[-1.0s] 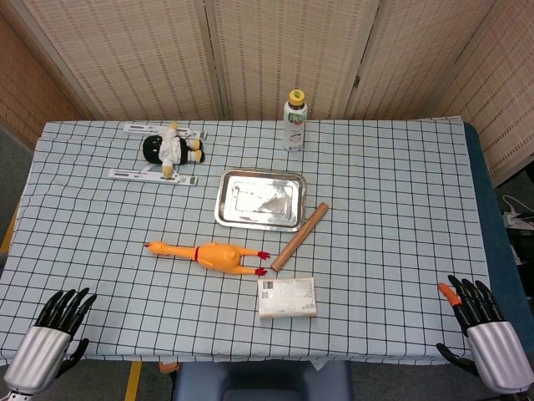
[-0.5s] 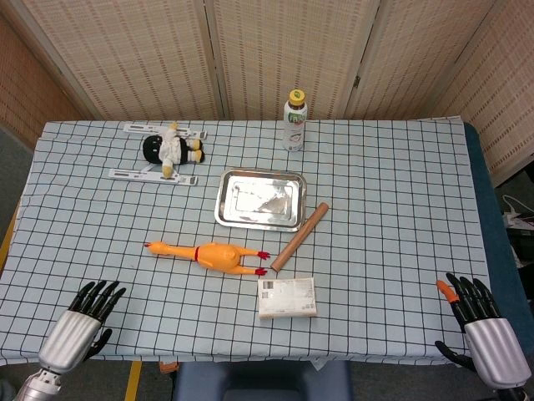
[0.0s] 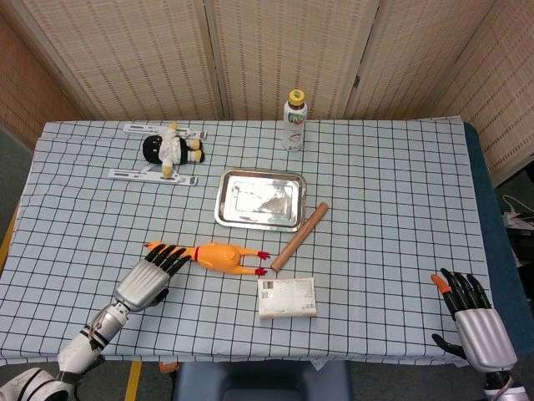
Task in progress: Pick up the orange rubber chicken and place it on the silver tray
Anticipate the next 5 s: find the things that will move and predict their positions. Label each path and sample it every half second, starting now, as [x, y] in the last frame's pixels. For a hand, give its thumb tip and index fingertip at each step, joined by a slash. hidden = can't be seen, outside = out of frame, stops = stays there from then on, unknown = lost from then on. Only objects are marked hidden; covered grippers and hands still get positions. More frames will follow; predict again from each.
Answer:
orange rubber chicken: [212, 256] [212, 256] [212, 256] [222, 256] [234, 252] [239, 251] [248, 252] [250, 258] [247, 259] stops
wooden rod: [300, 237] [300, 237] [300, 237] [302, 240] [310, 244] stops
left robot hand: [166, 291]/[189, 257] [176, 267]/[197, 235] [183, 256]/[191, 244] [190, 255]/[198, 242] [197, 254]/[204, 241] [201, 252]/[209, 239] [211, 258]/[219, 243] [213, 261]/[221, 246] [210, 259]/[218, 245] [206, 255]/[214, 240] [206, 254]/[214, 240]
right robot hand: [433, 336]/[433, 276] [436, 328]/[437, 270] [439, 327]/[441, 267] [425, 326]/[426, 266] [369, 312]/[360, 249] [297, 293]/[284, 229] [257, 270]/[250, 211] [255, 274]/[252, 241] [256, 276]/[251, 237] [261, 279]/[249, 221] [255, 281]/[244, 235]

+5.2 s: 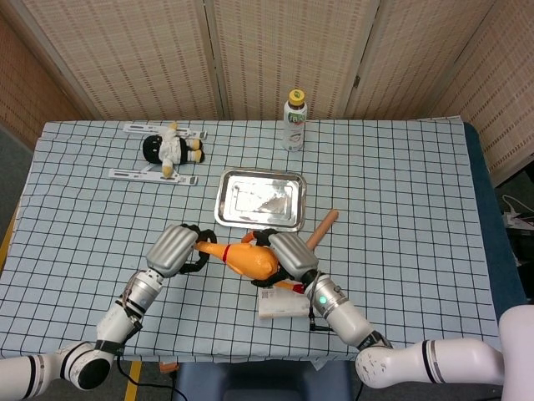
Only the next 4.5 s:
orange rubber chicken: [243, 260] [244, 261] [243, 256] [245, 242] [255, 216] [262, 201] [267, 194] [263, 185] stops
left robot hand: [206, 254]/[214, 240] [207, 256]/[214, 241] [202, 254]/[209, 240] [207, 239]/[213, 225] [219, 217]/[224, 201] [226, 208]/[232, 188] [238, 208]/[248, 175] [236, 223]/[249, 186] [194, 255]/[210, 216] [74, 323]/[79, 281]
right robot hand: [252, 282]/[243, 241] [255, 282]/[248, 243] [265, 283]/[251, 222] [301, 279]/[287, 217] [339, 265]/[326, 203] [344, 262]/[333, 203] [344, 263]/[331, 205] [349, 266]/[336, 207] [375, 282]/[362, 221] [437, 332]/[442, 272]

